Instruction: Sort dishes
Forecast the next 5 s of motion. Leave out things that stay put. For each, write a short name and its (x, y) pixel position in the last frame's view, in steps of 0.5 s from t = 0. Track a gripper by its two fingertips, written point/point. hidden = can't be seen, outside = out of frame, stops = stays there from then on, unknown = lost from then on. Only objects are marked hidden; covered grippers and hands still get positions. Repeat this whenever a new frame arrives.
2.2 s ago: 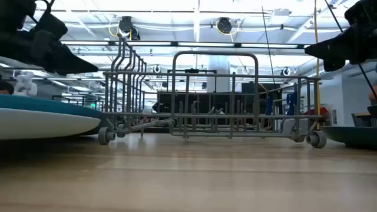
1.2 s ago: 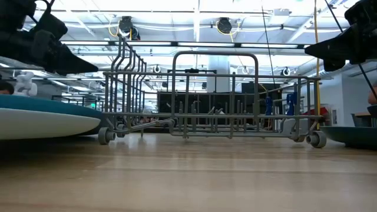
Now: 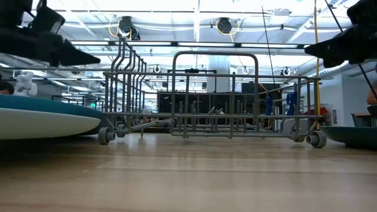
robot's left gripper: (100, 59)/(100, 59) outside outside outside outside (74, 33)/(64, 23) (20, 50)/outside outside (2, 104)/outside (13, 113)/outside (18, 112)/outside
robot's right gripper: (307, 51)/(307, 51) (307, 50)/(307, 50) outside outside outside outside outside outside outside stops

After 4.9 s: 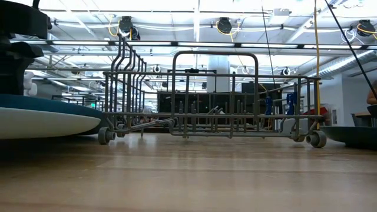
blue plate: (35, 115) (35, 115) (35, 116) (36, 112) (42, 99) (51, 80) (59, 58) (68, 34) (92, 11) hidden hidden
white plate: (15, 123) (15, 123) (15, 117) (14, 113) (10, 114) (6, 114) stops
robot's left gripper: (18, 112)/outside (11, 113)/outside (3, 115)/(0, 116) (3, 107)/(2, 108) (9, 79)/(8, 80) (12, 48)/(12, 48) (23, 10)/(22, 10) outside outside outside outside

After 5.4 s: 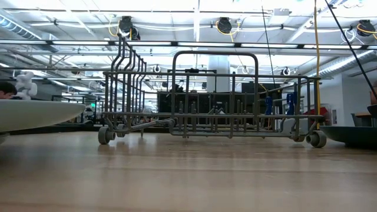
blue plate: hidden hidden hidden (267, 34) (269, 52) (266, 61) (266, 69) (269, 71) stops
robot's left gripper: outside outside outside outside outside (274, 1)/(275, 0) (282, 23)/(282, 23) (288, 26)/(298, 15) (302, 17)/outside outside outside

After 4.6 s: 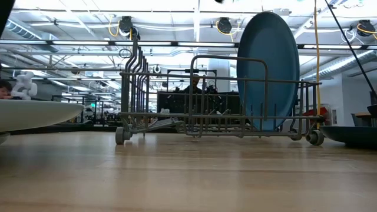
white plate: (5, 115) (5, 115) (5, 115) (5, 115) (5, 115) (5, 115) (4, 115) (3, 115) (5, 118) (8, 123) (11, 127)
robot's left gripper: outside outside outside (73, 21)/(54, 13) (53, 92)/(30, 96) (72, 114)/(52, 116) (79, 120)/(58, 119) (76, 121)/(53, 118) (73, 122)/(49, 118) (61, 131)/(39, 128) (52, 130)/(52, 130)

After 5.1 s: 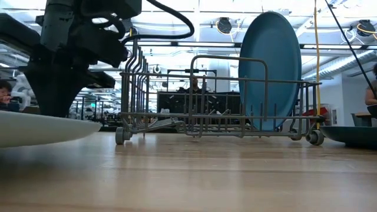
white plate: (12, 128) (29, 80) (47, 32) (54, 8) (152, 1) (202, 0) (218, 9) (235, 22) (257, 37) (258, 43) (257, 54)
robot's left gripper: (53, 128)/(53, 128) (77, 89)/(77, 89) (103, 13)/(103, 13) outside outside outside outside outside outside outside (235, 11)/(235, 11)

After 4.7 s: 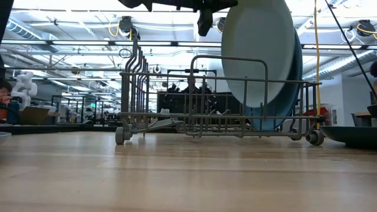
white plate: (258, 47) (256, 59) (256, 70) (252, 72) (246, 75) (239, 78) (237, 79) (244, 75) (256, 71) (261, 66) (262, 70)
robot's left gripper: (237, 1)/(237, 1) (236, 11)/(236, 11) (236, 23)/(236, 23) (234, 21)/(234, 32) (219, 35)/(217, 48) (211, 49)/(207, 61) (205, 46)/(199, 58) (221, 21)/(218, 31) (239, 14)/(241, 23) (246, 7)/(252, 15) (243, 19)/(247, 27)

